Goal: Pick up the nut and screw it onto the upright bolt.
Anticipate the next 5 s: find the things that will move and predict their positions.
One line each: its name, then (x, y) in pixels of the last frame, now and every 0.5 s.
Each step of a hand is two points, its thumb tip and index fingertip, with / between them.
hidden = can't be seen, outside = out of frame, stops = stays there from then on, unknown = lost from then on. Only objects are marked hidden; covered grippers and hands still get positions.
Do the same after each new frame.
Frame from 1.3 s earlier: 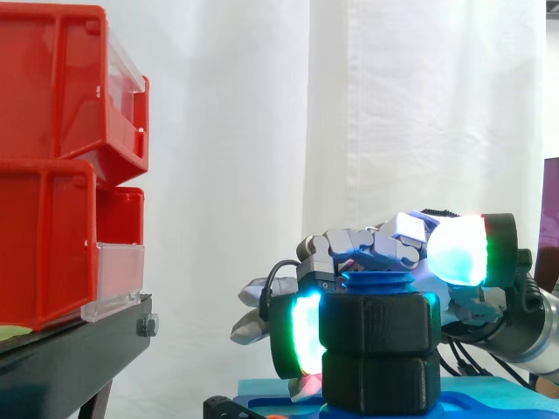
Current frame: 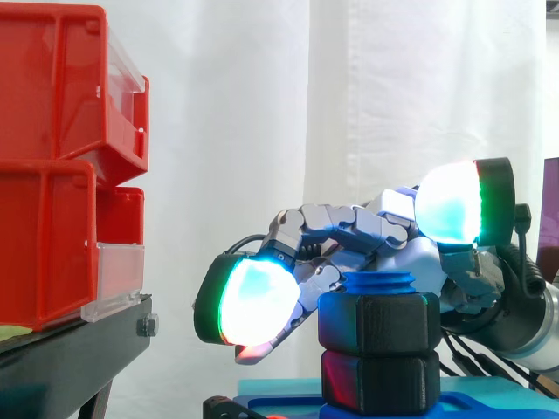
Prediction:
robot hand with glowing fingertips: (444, 194)/(255, 319) (444, 203)/(267, 326) (445, 213)/(279, 333) (445, 223)/(291, 340) (444, 223)/(292, 338) (444, 228)/(298, 345) (444, 235)/(303, 352) (449, 219)/(308, 336) (465, 179)/(313, 282) (512, 126)/(348, 208) (557, 144)/(459, 196)

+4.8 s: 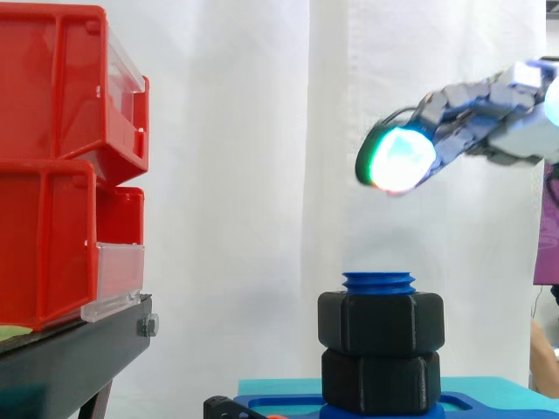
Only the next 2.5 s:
robot hand with glowing fingertips: (557, 96)/(399, 171) (557, 195)/(520, 226) (557, 204)/(513, 241) (557, 186)/(488, 235) (557, 176)/(489, 228) (557, 166)/(490, 221)
human hand: (529, 320)/(520, 319) (531, 320)/(520, 319) (533, 309)/(523, 312) (536, 306)/(525, 312) (541, 306)/(527, 308) (547, 306)/(528, 304)

